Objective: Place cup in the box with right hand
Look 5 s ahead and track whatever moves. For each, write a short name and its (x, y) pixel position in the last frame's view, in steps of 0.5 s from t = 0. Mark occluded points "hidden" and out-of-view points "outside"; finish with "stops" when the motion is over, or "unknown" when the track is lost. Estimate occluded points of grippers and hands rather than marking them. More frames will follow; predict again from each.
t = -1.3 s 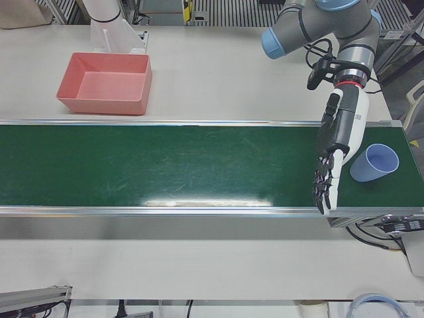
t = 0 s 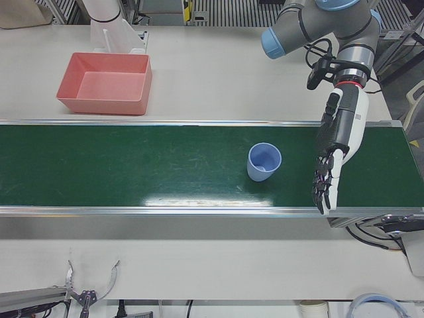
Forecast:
blue plastic cup: (264, 162) (222, 161) (180, 161) (139, 161) (98, 161) hidden hidden hidden hidden hidden hidden

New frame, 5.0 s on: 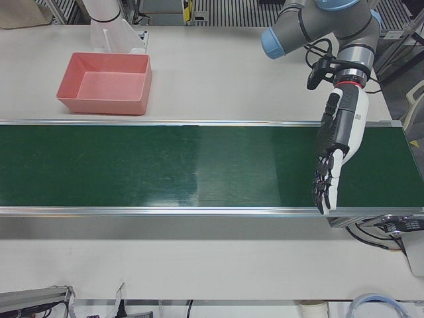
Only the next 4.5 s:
blue plastic cup: hidden hidden hidden hidden hidden (28, 17) (54, 40) (84, 66) (89, 74) (86, 74)

